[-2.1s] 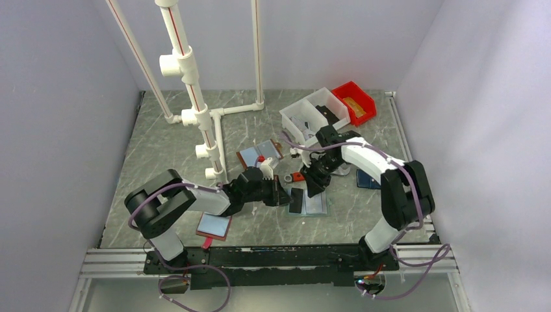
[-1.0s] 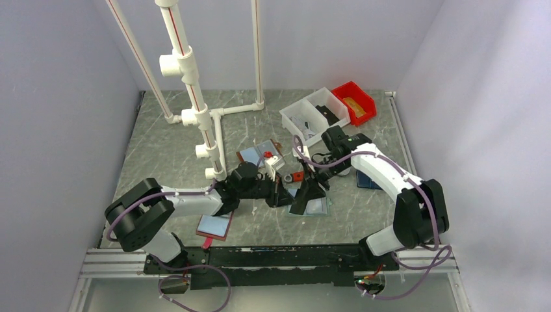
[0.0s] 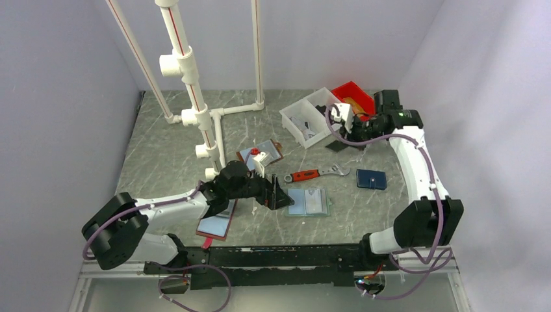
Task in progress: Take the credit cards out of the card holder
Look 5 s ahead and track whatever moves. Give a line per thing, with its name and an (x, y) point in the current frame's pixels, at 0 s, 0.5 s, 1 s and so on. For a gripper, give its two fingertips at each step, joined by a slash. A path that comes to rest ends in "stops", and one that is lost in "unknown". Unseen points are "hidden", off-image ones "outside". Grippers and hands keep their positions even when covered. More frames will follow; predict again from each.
black credit card: (337, 145) (332, 127) (329, 116) stops
robot's left gripper: (281, 194)/(293, 202) (279, 197)/(292, 204) (279, 192)/(294, 199) (279, 193)/(294, 198) (281, 191)/(296, 196) (282, 191)/(298, 195) (282, 193)/(298, 196) (280, 194)/(299, 203) (274, 185)/(294, 193) (284, 191)/(302, 199) (305, 200)/(322, 206)
robot's right gripper: (338, 144)/(338, 144) (339, 104)/(339, 104) (335, 100)/(335, 100) (331, 101)/(331, 101) (326, 115)/(326, 115) (329, 121)/(326, 107) (340, 119)/(340, 101) (328, 170)/(330, 153) (334, 176)/(336, 166) (329, 176)/(332, 168) (325, 175)/(326, 174)

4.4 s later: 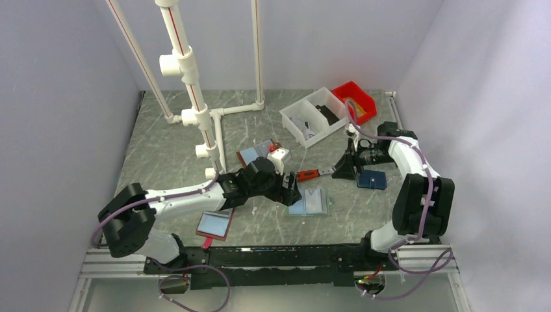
light blue card holder: (308, 203) (308, 203) (308, 203) (308, 203) (308, 203) (308, 203) (308, 203) (307, 203) (306, 201) (306, 195) (302, 188)
silver card with black stripe: (315, 202) (315, 202) (315, 202) (315, 202) (315, 201) (313, 200) (311, 199) hidden (297, 199) (298, 192) (299, 185)
black credit card: hidden hidden hidden hidden hidden hidden (313, 202) (313, 202) (312, 200) (314, 197) (311, 190)
robot's left gripper: (283, 189)/(301, 197) (301, 201)/(319, 207) (302, 204)/(320, 207) (299, 205)/(317, 205) (302, 204)/(319, 203) (304, 204)/(321, 203) (303, 205)/(319, 203) (298, 206)/(310, 204) (299, 206)/(299, 206) (306, 198)/(306, 198) (304, 192)/(304, 192)
robot's right gripper: (332, 176)/(334, 167) (325, 175)/(326, 173) (322, 183)/(323, 182) (320, 186)/(321, 185) (320, 187)/(321, 186) (317, 188)/(318, 187) (317, 188)/(318, 188) (318, 188)/(318, 188) (318, 188)/(319, 187) (307, 188)/(308, 185) (307, 184)/(308, 183)

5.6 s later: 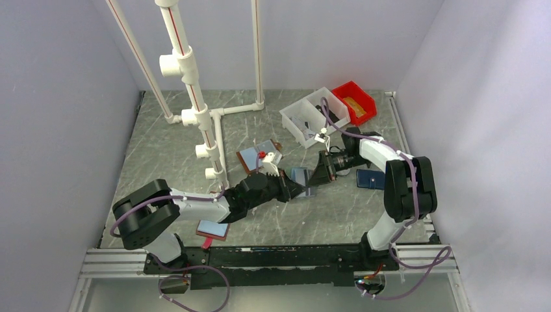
light blue card holder: (301, 182) (304, 181) (301, 182) (300, 183) (300, 185) (301, 194) (300, 197) stops
silver card with black stripe: (301, 179) (303, 179) (301, 180) (300, 182) (299, 185) (296, 192) (296, 195) (296, 197) (298, 197) (300, 196) (307, 188)
black credit card: (310, 184) (313, 184) (310, 184) (310, 185) (310, 187) (310, 193) stops
robot's left gripper: (305, 188)/(305, 188) (303, 187)/(306, 187) (299, 186)/(301, 187) (298, 187)/(298, 187) (296, 191)/(297, 191) (287, 200)/(289, 200) (285, 200)/(289, 200) (288, 204)/(288, 203) stops
robot's right gripper: (306, 185)/(306, 184) (306, 185)/(306, 185) (305, 185)/(305, 185) (304, 186)/(304, 186) (303, 188)/(303, 188) (300, 195)/(300, 195) (298, 200)/(298, 200) (298, 201)/(298, 201) (300, 200)/(300, 199) (302, 198)/(302, 198) (309, 193)/(309, 193)

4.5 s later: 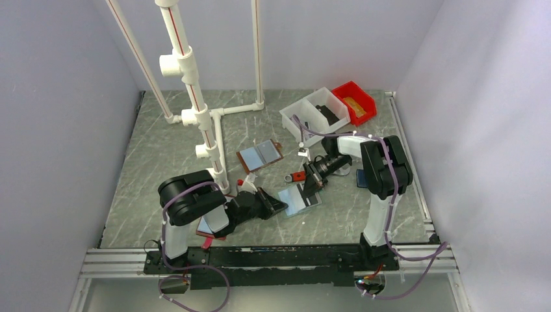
silver card with black stripe: (300, 196) (307, 188) (317, 173) hidden hidden (307, 126) stops
robot's left gripper: (287, 205)/(287, 205) (286, 205)/(287, 205) (281, 205)/(287, 204) (274, 211)/(282, 212) (272, 211)/(281, 212) (266, 210)/(275, 211) (263, 212)/(273, 213) (266, 211)/(277, 213) (269, 208)/(279, 210) (271, 206)/(284, 207) (271, 211)/(283, 208)
robot's right gripper: (303, 197)/(303, 197) (310, 192)/(310, 192) (322, 177)/(322, 177) (333, 154)/(334, 154) (313, 118)/(313, 118) (315, 123)/(315, 123) (312, 127)/(315, 124) (307, 133)/(310, 130) (314, 155)/(320, 147) (319, 165)/(325, 154) (320, 172)/(326, 160)

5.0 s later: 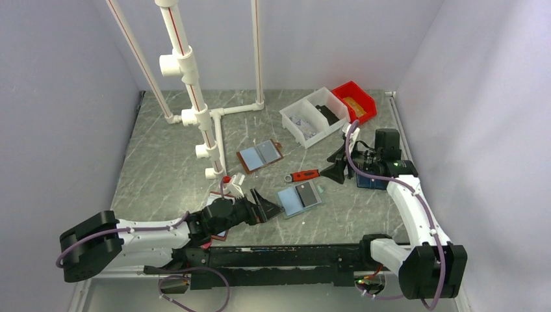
robot's left gripper: (271, 211)/(283, 208) (273, 208)/(284, 205) (282, 206)/(292, 203) (289, 203)/(301, 201) (289, 200)/(304, 199) (291, 198)/(302, 197) (293, 199)/(299, 198) (294, 196)/(300, 195) stops
robot's right gripper: (321, 172)/(327, 160) (324, 173)/(330, 160) (323, 174)/(329, 161) (320, 176)/(326, 162) (320, 178)/(327, 164) (318, 178)/(319, 176) (313, 183)/(313, 183) (313, 189)/(313, 189) stops

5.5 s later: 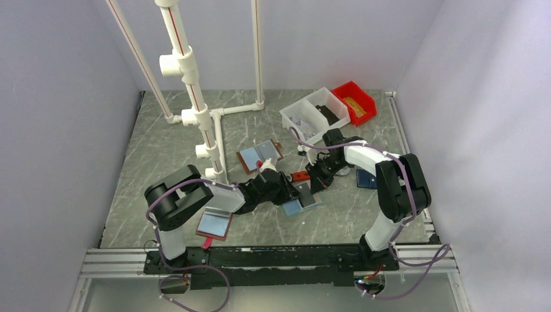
black credit card: (305, 195) (303, 196) (303, 196) (303, 196) (301, 196) (300, 199) (297, 201) (293, 202) (290, 204) stops
robot's left gripper: (296, 197)/(301, 194) (295, 196)/(298, 195) (296, 196)/(298, 195) (297, 196)/(298, 195) (296, 197)/(296, 197) (292, 201)/(292, 201) (291, 203)/(291, 203) (288, 205)/(288, 205) (285, 205)/(285, 205) (280, 205)/(280, 205) (280, 206)/(280, 206)

